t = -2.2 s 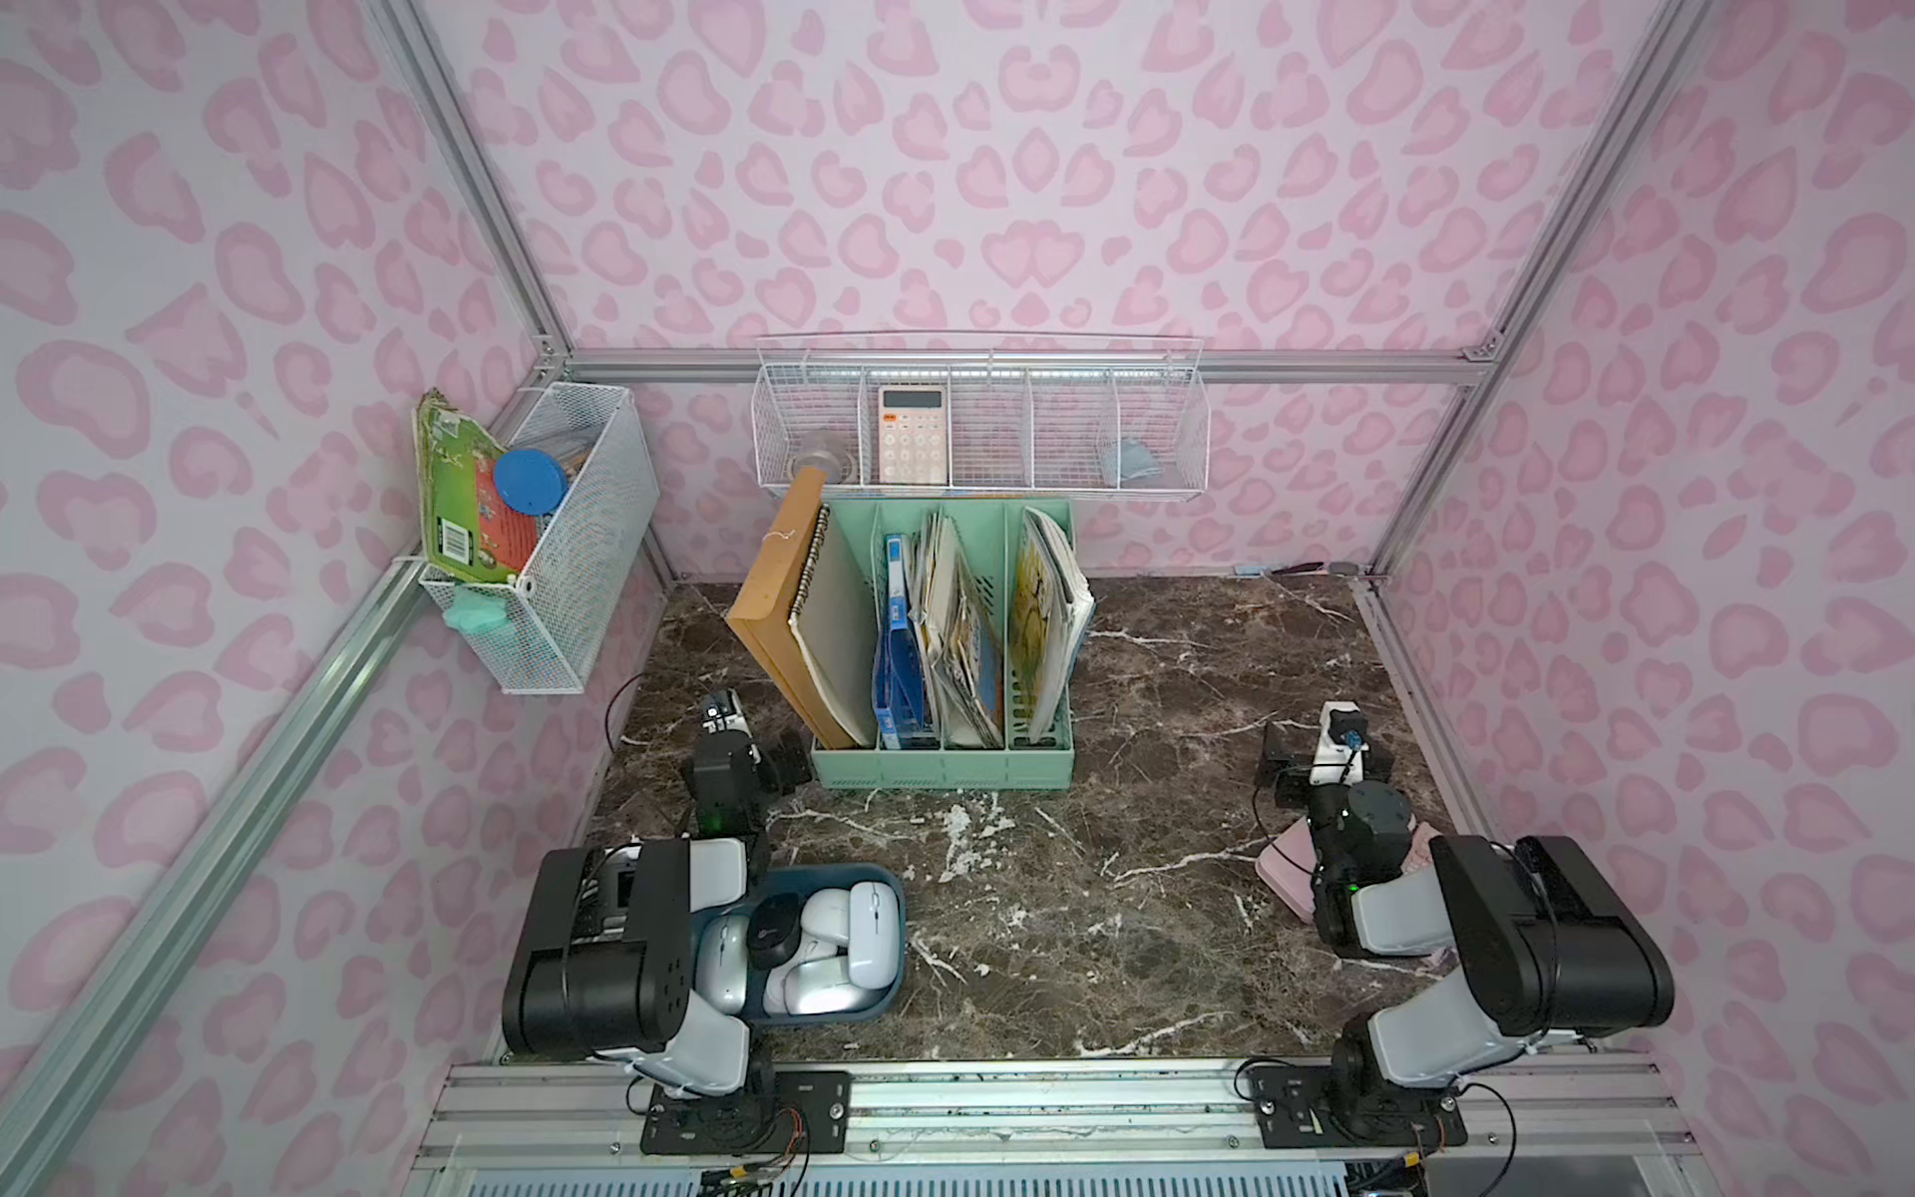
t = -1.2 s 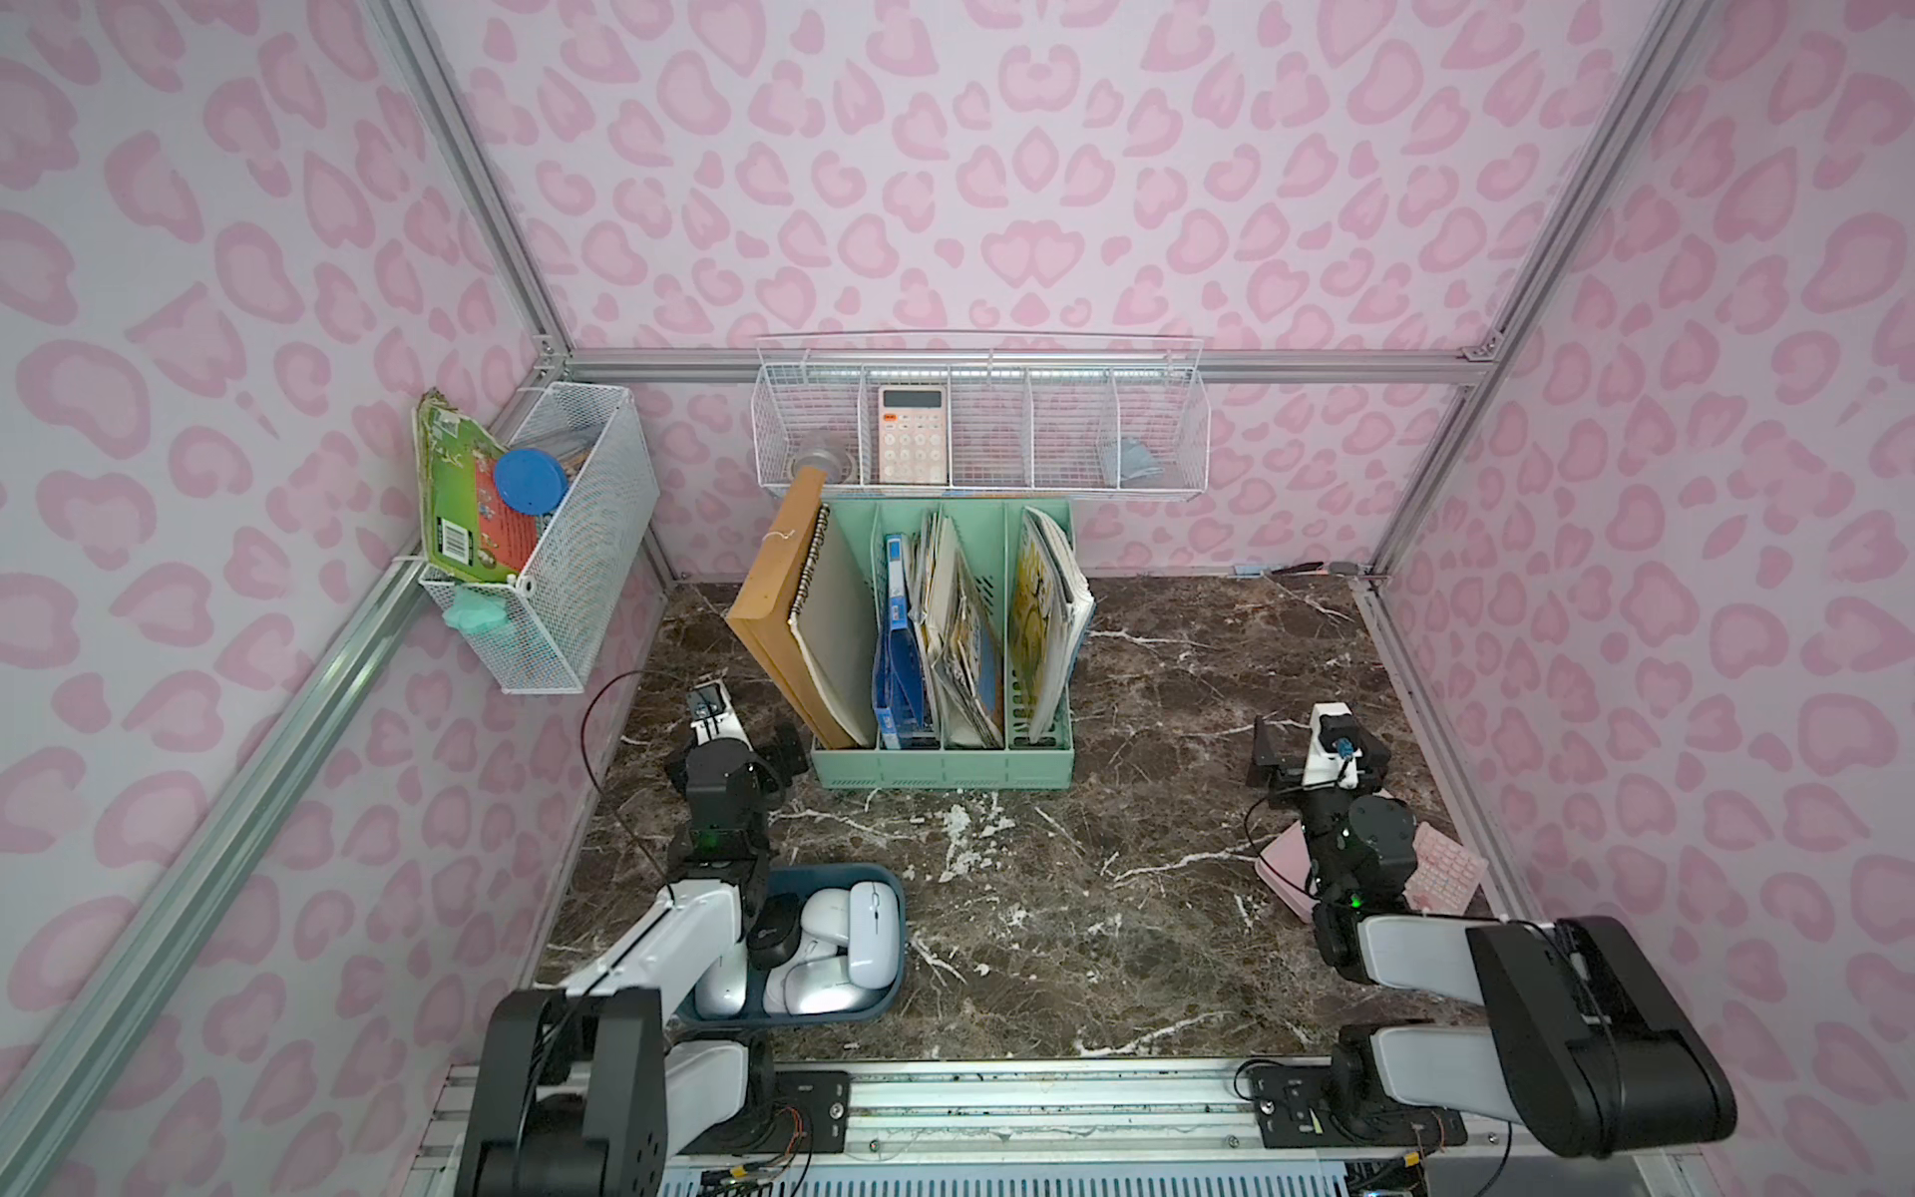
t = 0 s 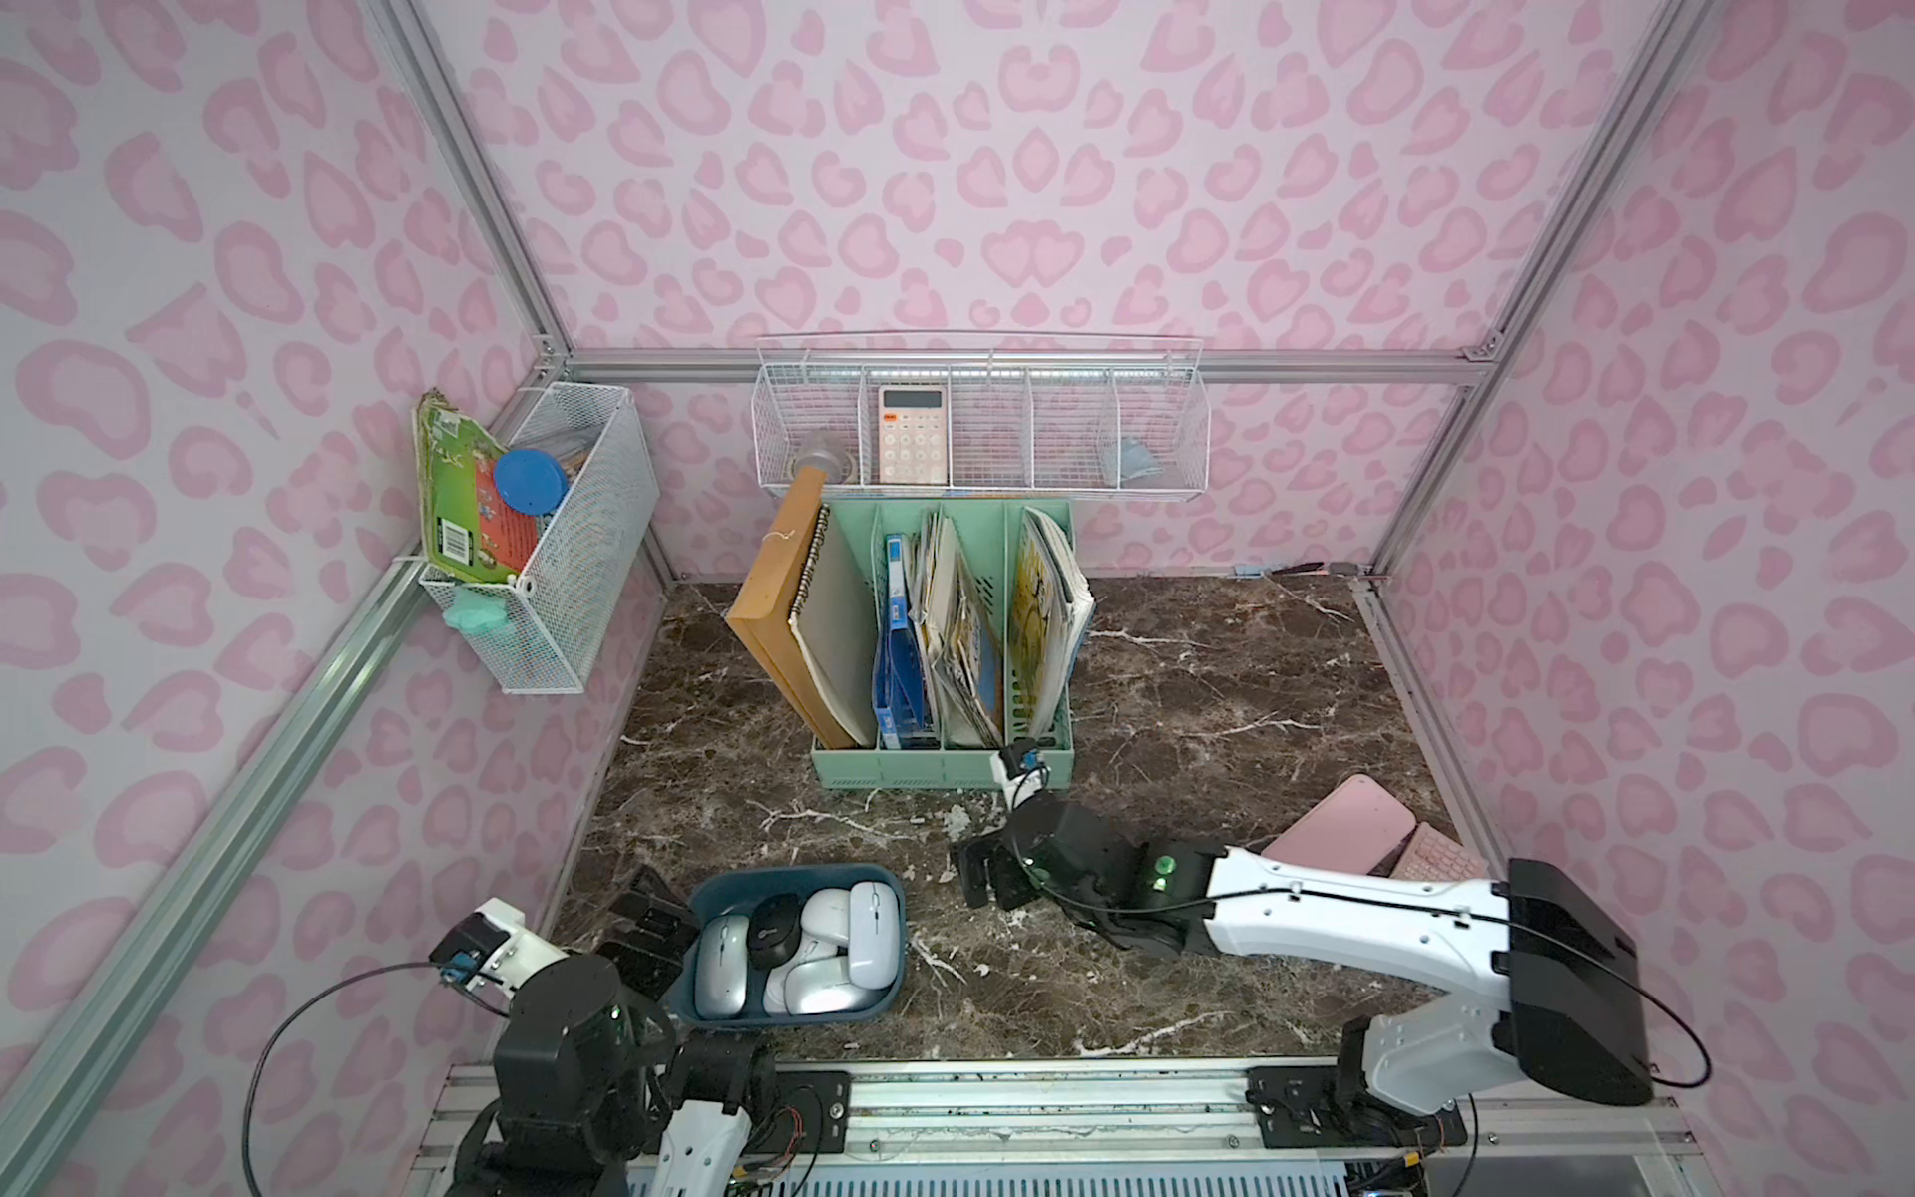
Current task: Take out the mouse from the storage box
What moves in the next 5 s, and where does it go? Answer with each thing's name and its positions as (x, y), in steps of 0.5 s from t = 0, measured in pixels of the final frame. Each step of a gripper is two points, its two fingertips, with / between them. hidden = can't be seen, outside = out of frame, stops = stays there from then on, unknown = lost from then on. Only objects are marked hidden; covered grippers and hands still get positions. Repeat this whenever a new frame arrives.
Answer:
teal storage box: (796, 943) (796, 943) (796, 943) (796, 943) (836, 935) (892, 925) (936, 916) (949, 909) (965, 902) (983, 892) (1009, 879)
flat white mouse: (871, 934) (871, 935) (871, 938) (871, 940) (915, 932) (971, 924) (1013, 922) (1024, 921) (1038, 913) (1055, 903) (1081, 889)
black mouse: (775, 928) (775, 928) (775, 928) (775, 928) (817, 919) (872, 907) (916, 898) (928, 891) (941, 884) (958, 876) (983, 864)
rounded white mouse: (835, 916) (835, 916) (835, 916) (835, 916) (877, 908) (932, 899) (976, 892) (990, 885) (1004, 878) (1019, 869) (1043, 857)
silver mouse: (721, 964) (721, 964) (721, 964) (721, 964) (765, 953) (822, 938) (865, 928) (879, 921) (893, 914) (911, 904) (937, 890)
silver mouse: (829, 985) (829, 985) (829, 985) (829, 985) (873, 975) (931, 964) (974, 954) (984, 945) (998, 940) (1015, 930) (1040, 915)
small white mouse: (799, 970) (799, 970) (799, 970) (799, 970) (841, 960) (896, 949) (939, 940) (952, 932) (965, 925) (983, 915) (1009, 901)
robot's left gripper: (575, 956)/(639, 877) (572, 967)/(634, 896) (570, 969)/(631, 897) (572, 969)/(632, 897) (581, 963)/(643, 892) (619, 921)/(688, 853) (744, 918)/(798, 859) (797, 940)/(842, 879) (823, 931)/(867, 877) (863, 908)/(909, 871) (910, 867)/(949, 842)
robot's right gripper: (951, 847)/(1025, 818) (876, 908)/(951, 869) (887, 903)/(954, 872) (896, 900)/(958, 874) (927, 892)/(985, 870) (1018, 881)/(1076, 868) (1015, 876)/(1072, 862) (1036, 874)/(1090, 865) (1042, 864)/(1095, 855) (1057, 849)/(1109, 846) (1092, 829)/(1143, 830)

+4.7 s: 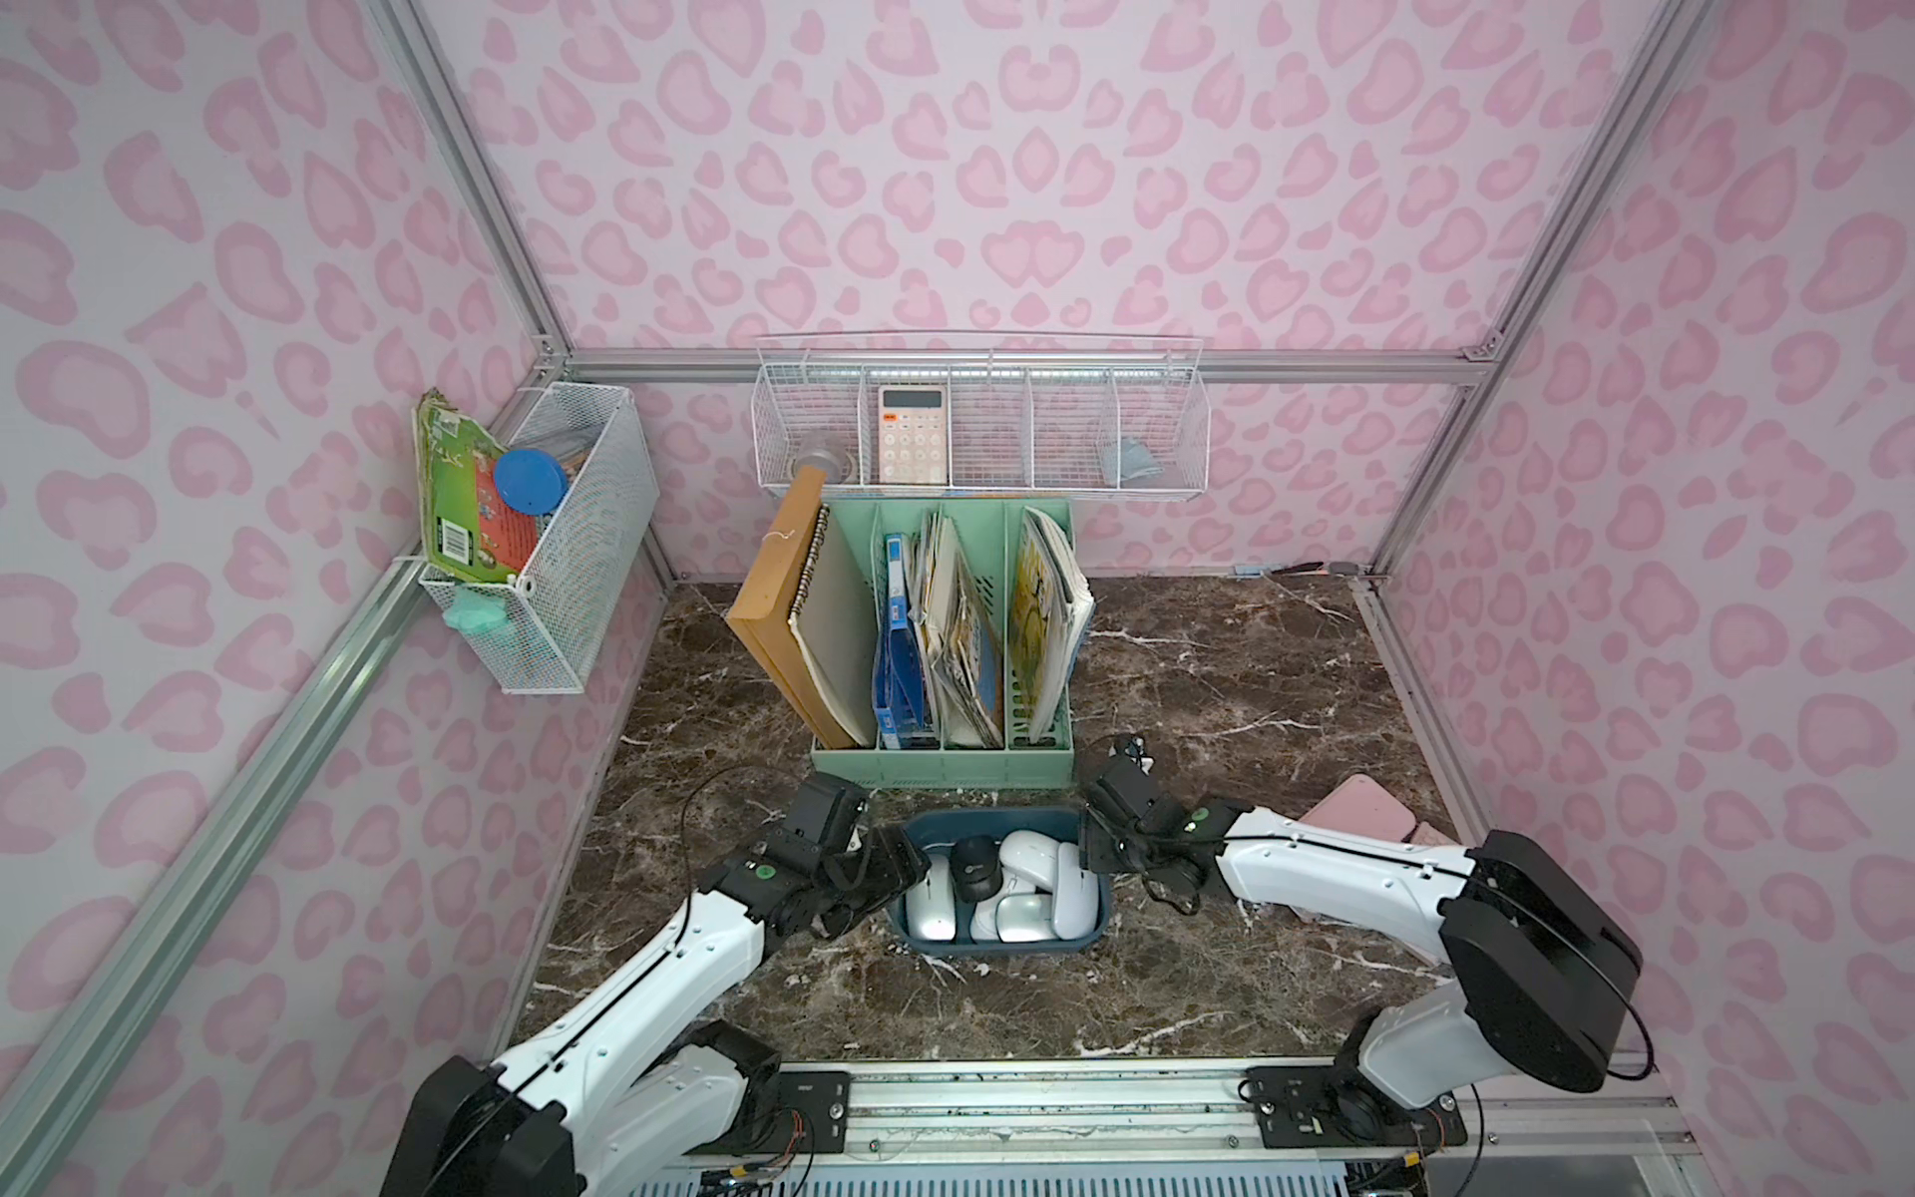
flat white mouse: (1074, 892) (1087, 887) (1098, 882) (1103, 873) (1104, 868) (1104, 868) (1104, 868) (1104, 868) (1102, 868) (1089, 860) (1001, 871)
black mouse: (976, 868) (990, 861) (1004, 853) (1008, 844) (1008, 841) hidden hidden hidden hidden hidden hidden
rounded white mouse: (1035, 859) (1050, 855) (1062, 849) (1065, 843) (1065, 841) (1065, 841) hidden hidden hidden hidden (1077, 844)
silver mouse: (930, 895) (943, 886) (954, 877) stops
silver mouse: (1032, 919) (1047, 912) (1057, 906) stops
small white mouse: (1002, 904) (1015, 899) (1026, 892) stops
robot's left gripper: (886, 887)/(929, 856) (913, 862)/(951, 839) (936, 840)/(967, 821) (934, 829)/(970, 806) (895, 831)/(957, 802) (1027, 838)/(1092, 833) (1067, 855)/(1111, 853) (1100, 852)/(1128, 850) (1107, 852)/(1126, 851) (1088, 837)/(1107, 835) (992, 842)/(1011, 837)
robot's right gripper: (1084, 832)/(1136, 831) (1087, 837)/(1135, 840) (1081, 829)/(1120, 835) (1072, 799)/(1115, 807) (1124, 785)/(1178, 793) (1175, 815)/(1233, 824) (1171, 818)/(1224, 820) (1164, 813)/(1216, 812) (1170, 806)/(1223, 806) (1170, 808)/(1223, 807) (1141, 809)/(1195, 799)

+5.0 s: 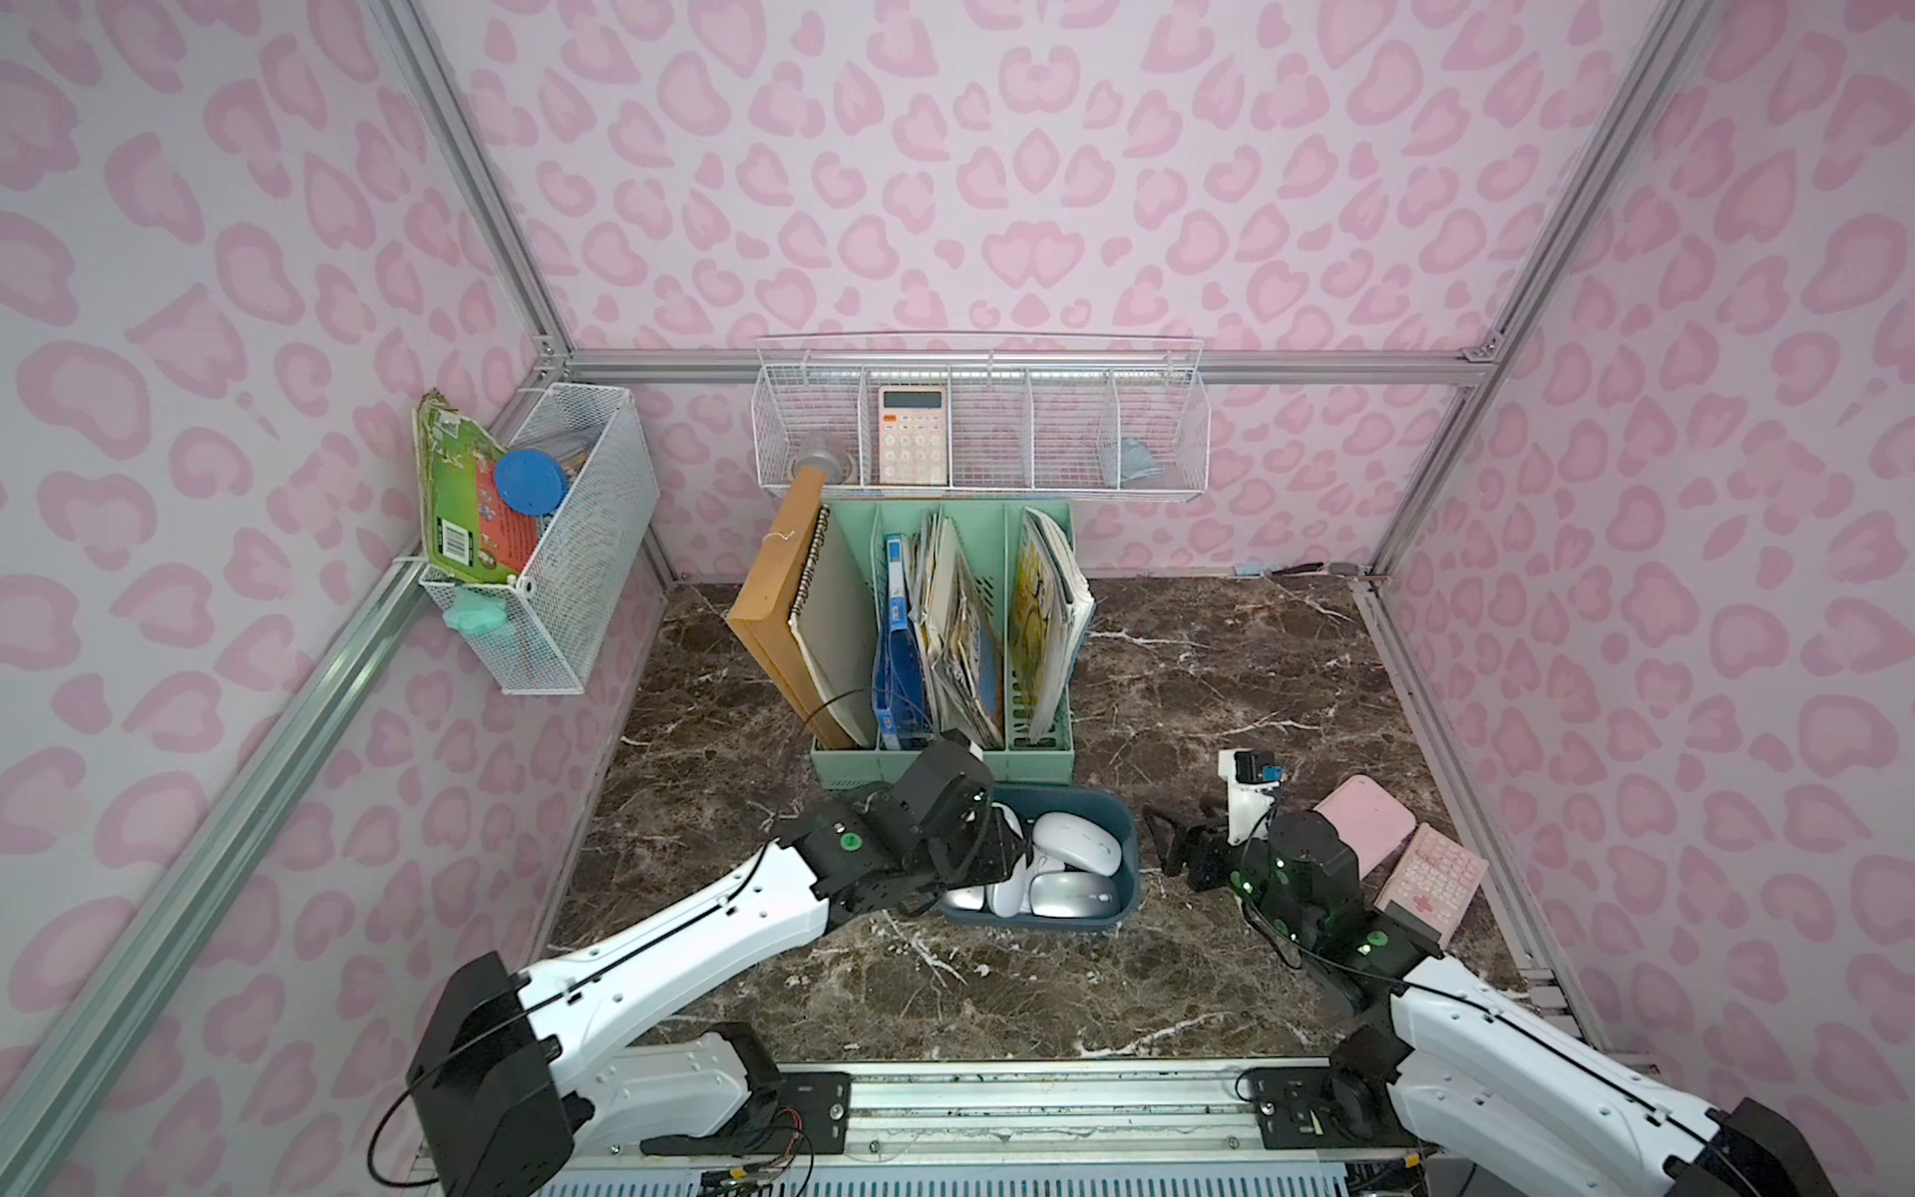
flat white mouse: (1008, 871) (900, 878) (877, 880) stops
robot's left gripper: (1002, 842)/(1021, 838) (875, 859)/(892, 850) (868, 869)/(882, 856) (875, 878)/(887, 864) (882, 875)/(901, 853) (832, 890)/(876, 849) (767, 888)/(821, 843) stops
robot's right gripper: (1145, 810)/(1198, 800) (1096, 824)/(1155, 809) (1061, 843)/(1124, 824) (1040, 848)/(1105, 825) (1030, 855)/(1095, 831) (1015, 856)/(1080, 830) (984, 858)/(1049, 830) (981, 870)/(1041, 844) (986, 870)/(1039, 849) (988, 861)/(1037, 842) (979, 850)/(1025, 833)

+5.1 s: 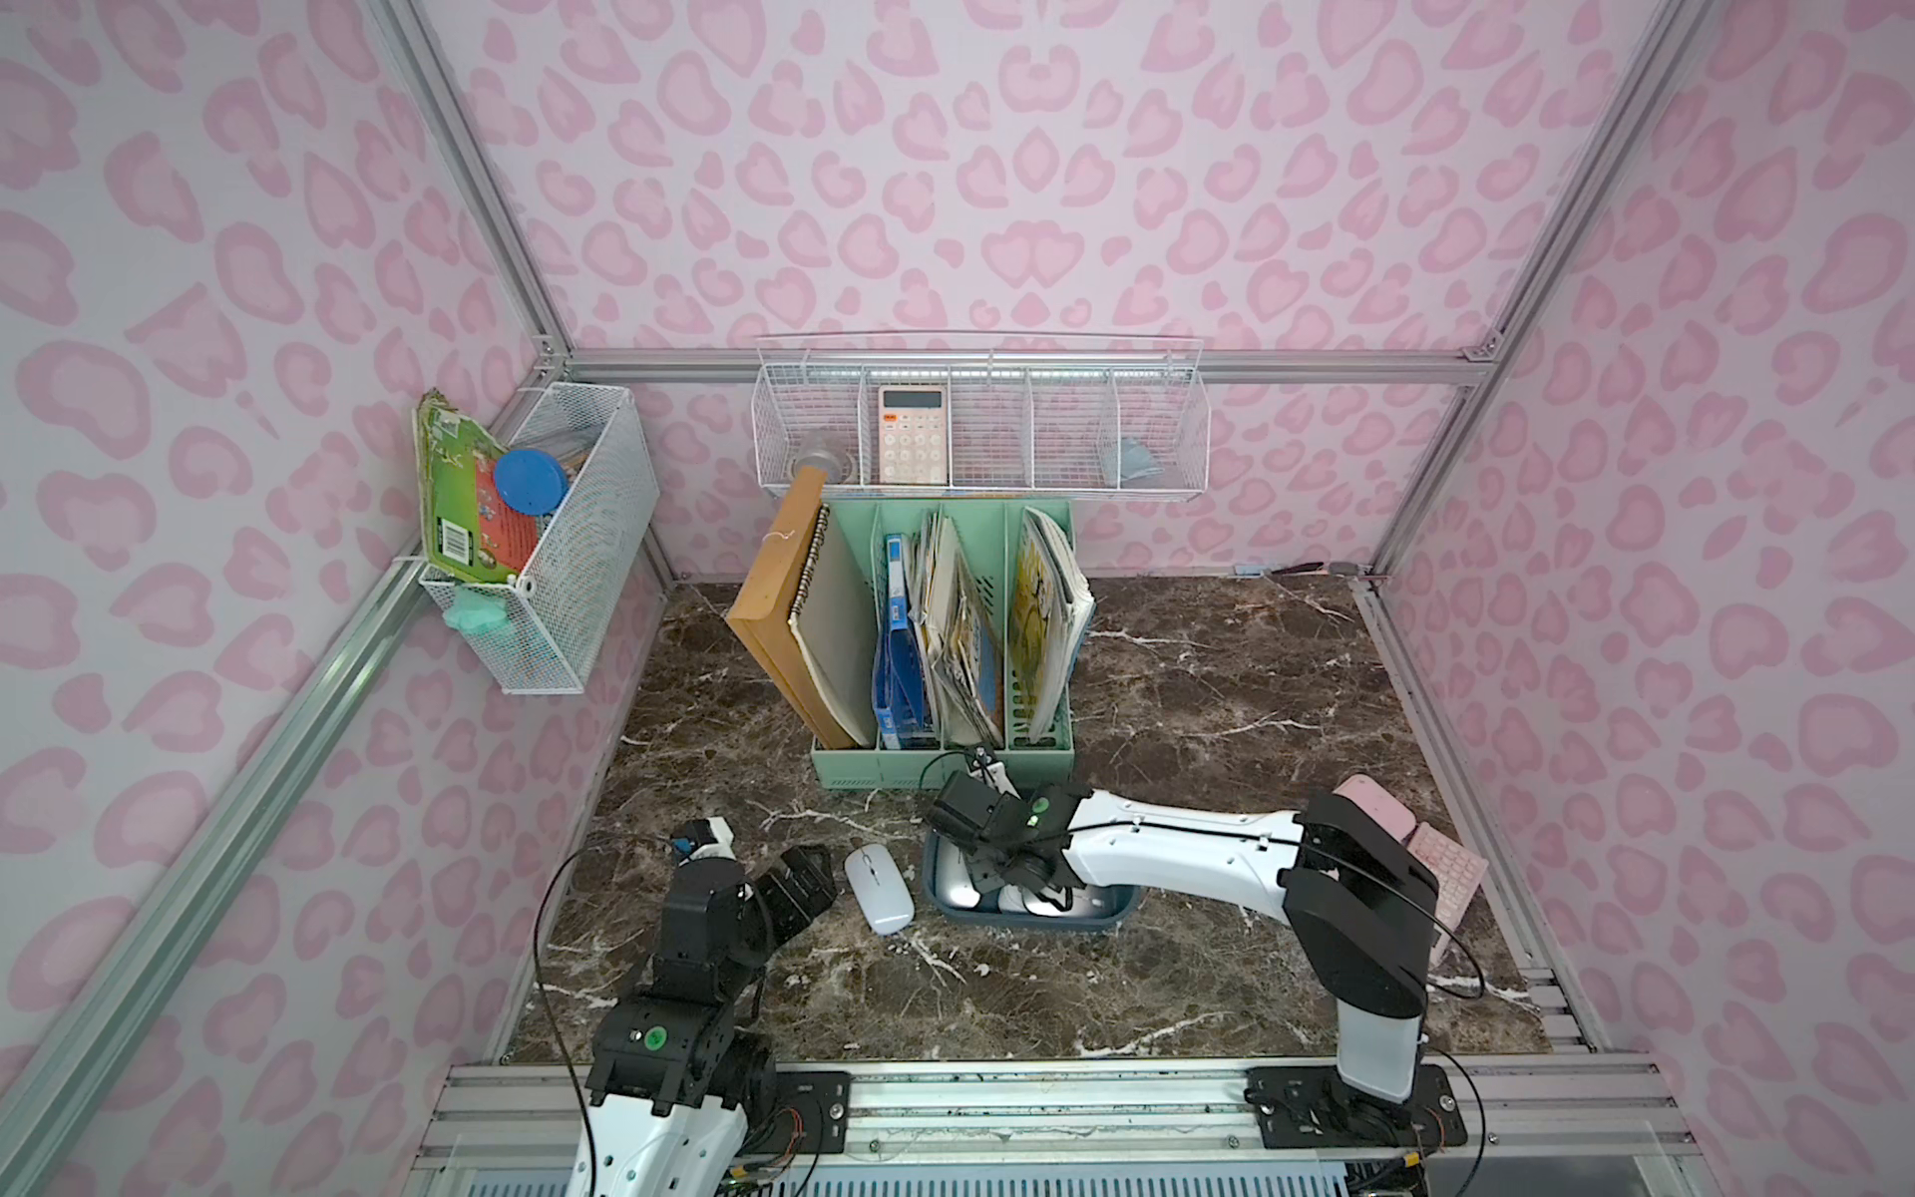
black mouse: hidden (1026, 859) (1134, 856) (1177, 876) (1194, 884) (1188, 876) stops
robot's left gripper: (763, 893)/(820, 851) (764, 894)/(820, 851) (770, 898)/(828, 855) (805, 886)/(859, 844) (844, 864)/(905, 831) (866, 854)/(930, 824) (934, 839)/(999, 819) (1000, 829)/(1052, 812) (1037, 818)/(1078, 802) (1067, 832)/(1102, 820) (1083, 835)/(1111, 825)
robot's right gripper: (979, 850)/(1025, 832) (1007, 846)/(1056, 829) (1105, 835)/(1156, 827) (1172, 866)/(1222, 869) (1176, 876)/(1224, 881) (1162, 871)/(1210, 875) (1152, 867)/(1209, 871) (1166, 862)/(1225, 865) stops

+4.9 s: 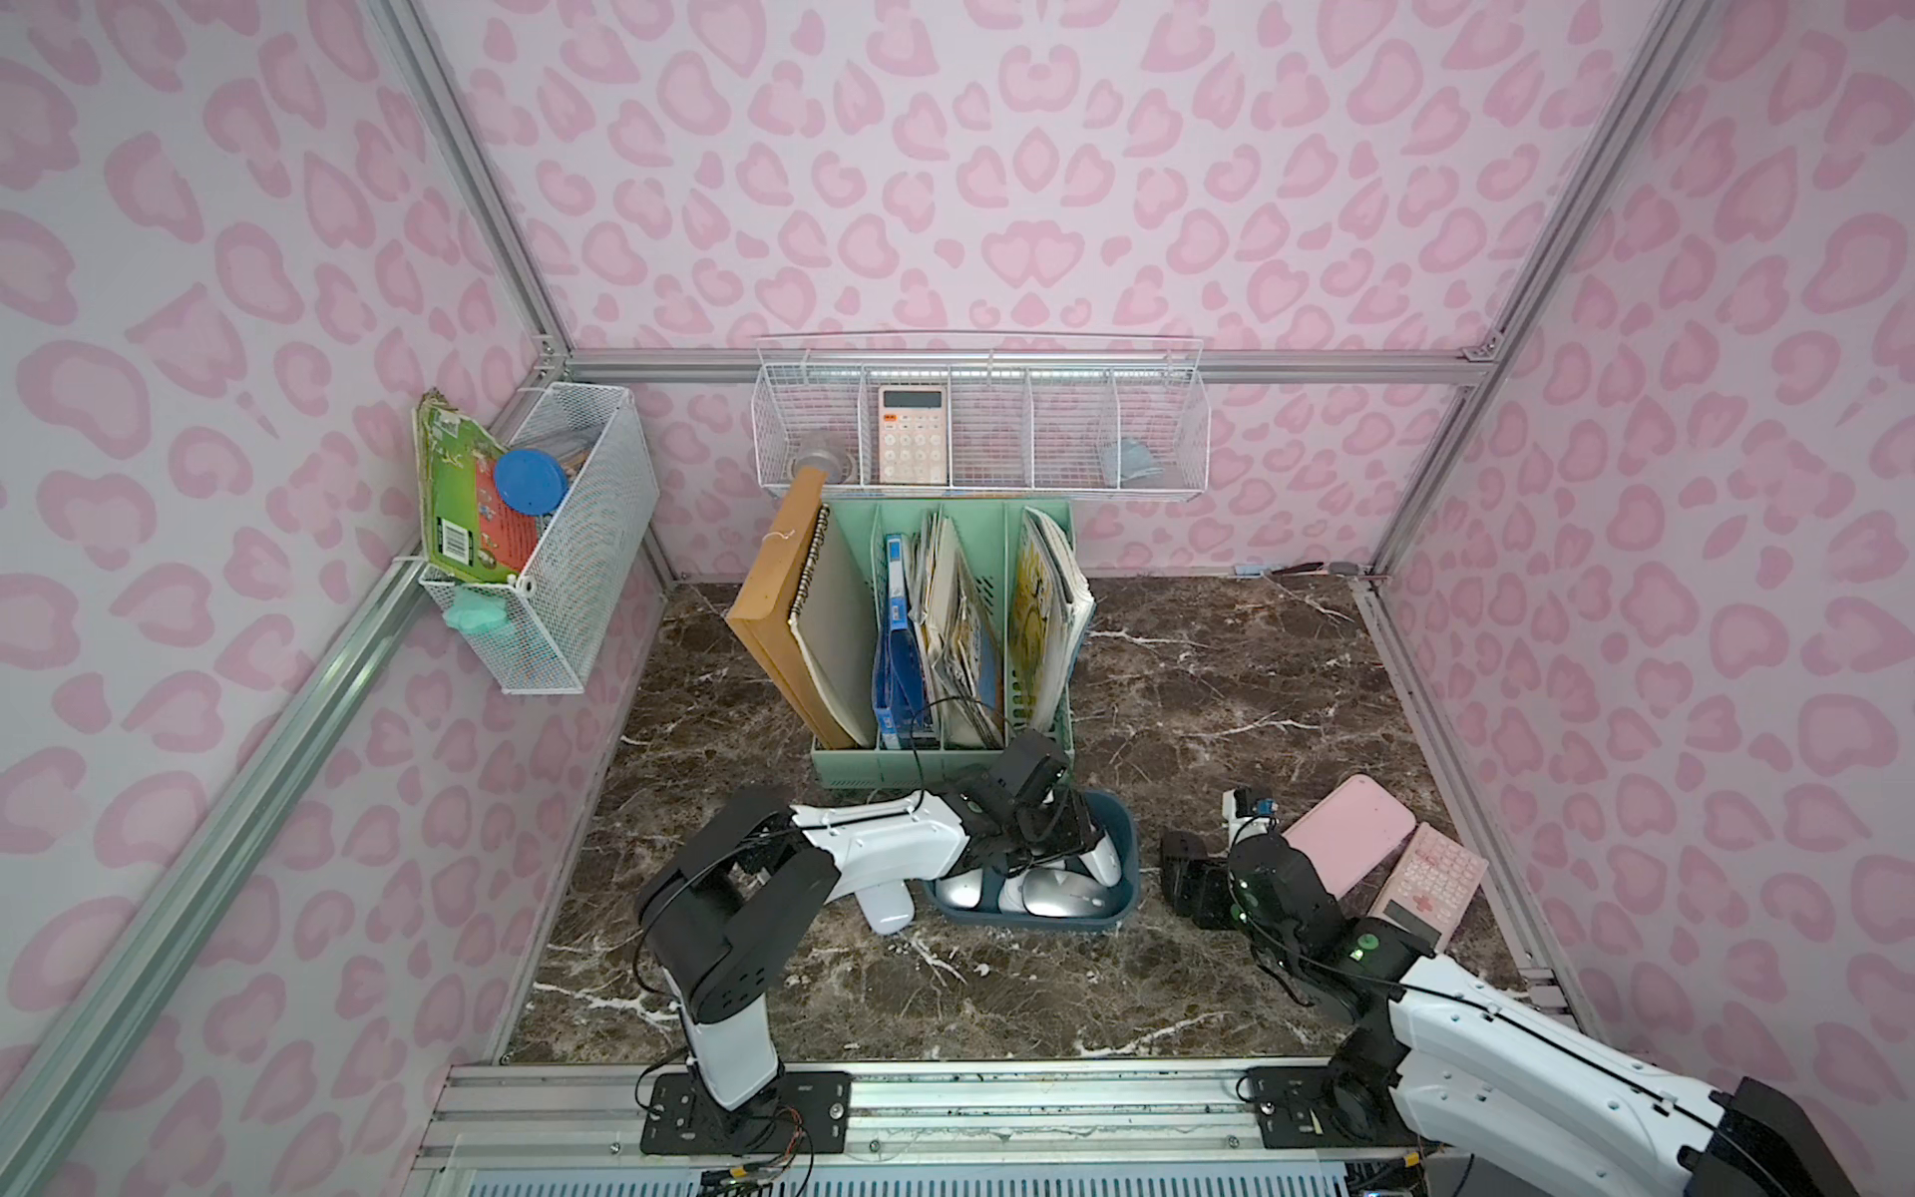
rounded white mouse: (1089, 850) (1089, 850) (1087, 844) (1066, 841) (1017, 880) (952, 934) (899, 980) (889, 989) (891, 976) (886, 983) (880, 989)
robot's left gripper: (1078, 833)/(1107, 823) (1091, 837)/(1114, 828) (1086, 832)/(1106, 824) (1071, 833)/(1090, 826) (1016, 866)/(1036, 859) (951, 928)/(971, 919) (894, 980)/(913, 965) (891, 989)/(906, 970) (893, 982)/(905, 961) (890, 994)/(905, 970) (870, 1004)/(907, 951)

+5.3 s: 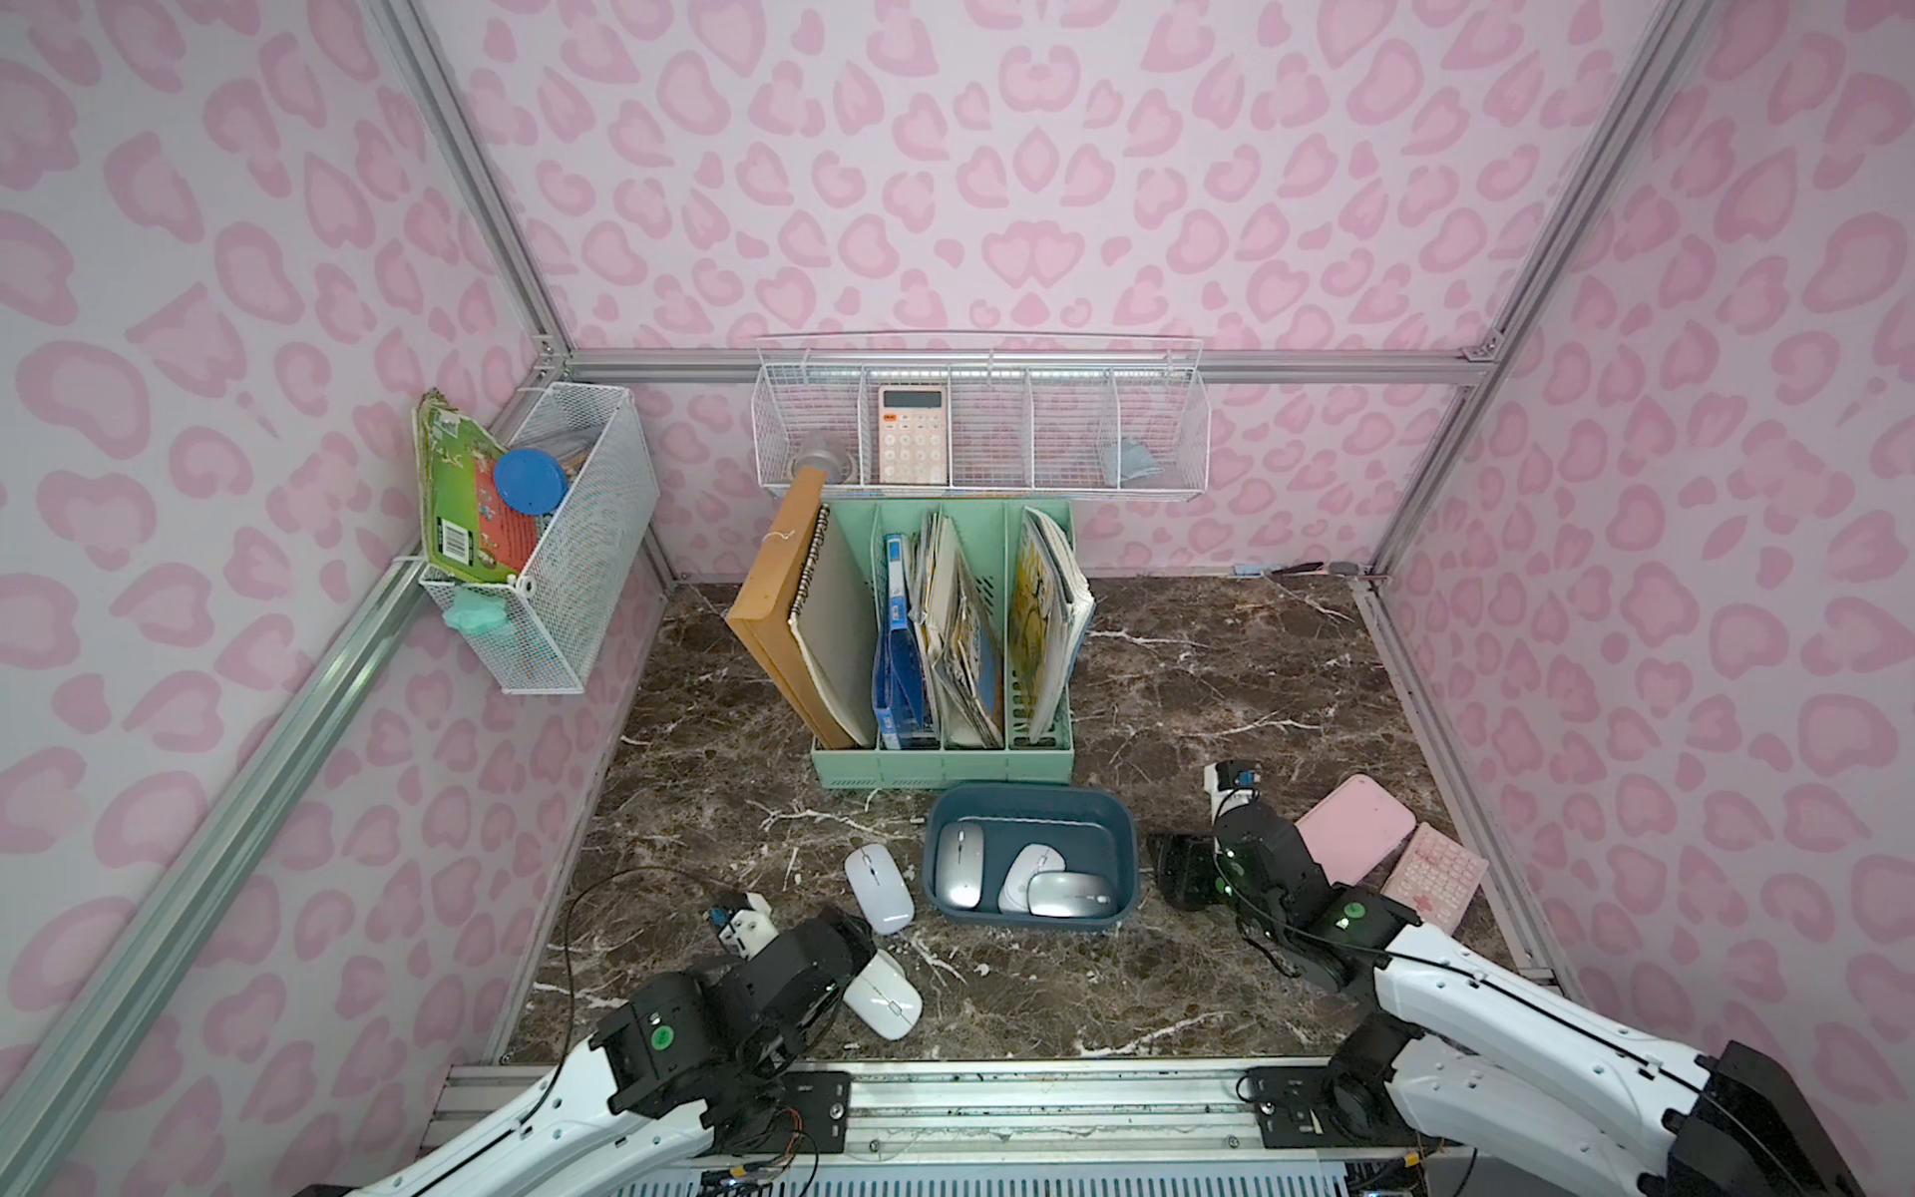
robot's left gripper: (821, 992)/(869, 928) (747, 909)/(819, 872) (731, 885)/(810, 864) (721, 889)/(794, 869) stops
robot's right gripper: (1149, 838)/(1209, 838) (1081, 836)/(1142, 823) (975, 860)/(1035, 837) (932, 865)/(991, 842) (956, 854)/(1011, 838) (935, 865)/(990, 846) (946, 858)/(1002, 841) (946, 855)/(990, 841) (944, 845)/(989, 830) (943, 916)/(990, 890) (950, 1000)/(993, 964)

